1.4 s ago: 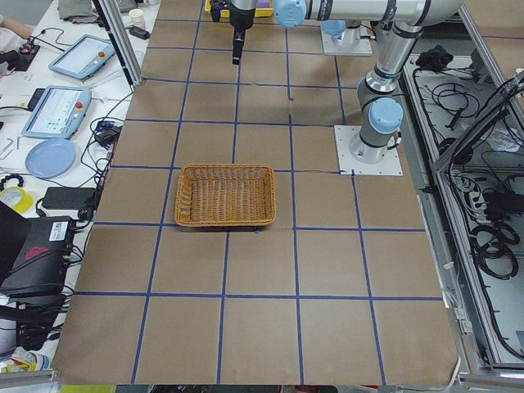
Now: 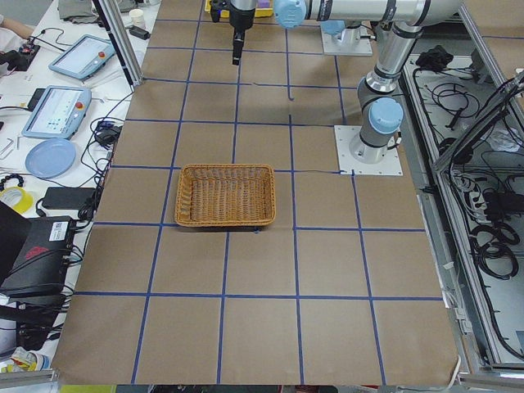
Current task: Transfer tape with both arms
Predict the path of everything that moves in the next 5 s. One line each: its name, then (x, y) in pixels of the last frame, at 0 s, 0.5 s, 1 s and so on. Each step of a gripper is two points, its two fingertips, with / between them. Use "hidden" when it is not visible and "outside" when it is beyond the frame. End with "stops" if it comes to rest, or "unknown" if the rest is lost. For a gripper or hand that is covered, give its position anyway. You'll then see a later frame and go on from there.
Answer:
yellow tape roll: hidden hidden hidden (247, 40) (260, 58) (270, 74) (270, 79) stops
robot's left gripper: (235, 65)/(237, 49) (235, 65)/(237, 49) (235, 65)/(237, 49) (235, 65)/(237, 49) (235, 65)/(237, 49) (235, 65)/(237, 49) (235, 65)/(237, 49) (235, 65)/(237, 49) (238, 67)/(239, 51) (247, 66)/(247, 51) (258, 78)/(258, 64)
robot's right gripper: outside outside (230, 14)/(231, 12) (242, 45)/(243, 43) (259, 70)/(261, 67) (267, 80)/(269, 77) (267, 86)/(270, 81) (261, 81)/(266, 69) (242, 40)/(246, 28) outside outside

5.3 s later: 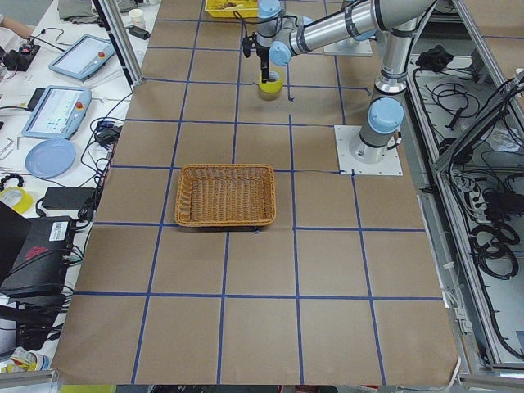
yellow tape roll: (270, 81) (270, 81) (270, 81) (267, 77) (258, 90) (247, 112) (235, 133) (230, 152) (229, 170) (228, 189) (228, 196)
robot's left gripper: (265, 83)/(264, 69) (272, 87)/(270, 74) (271, 89)/(270, 81) (268, 84)/(268, 81) (264, 84)/(265, 81) (249, 87)/(250, 83) (230, 130)/(231, 126) (224, 181)/(225, 176) (227, 197)/(228, 192) (226, 201)/(229, 191) (216, 182)/(221, 166)

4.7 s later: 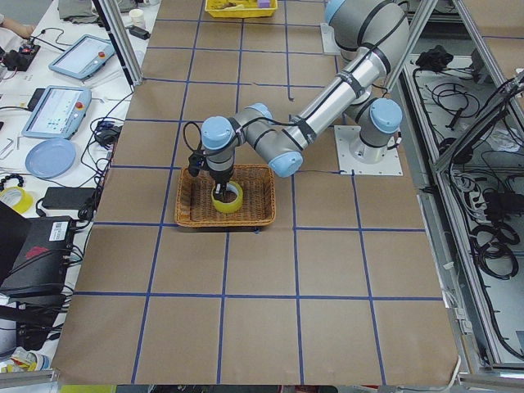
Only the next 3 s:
robot's left gripper: (222, 198)/(226, 183) (213, 161)/(218, 145) (214, 98)/(218, 83) (230, 68)/(234, 52) (233, 65)/(236, 49) stops

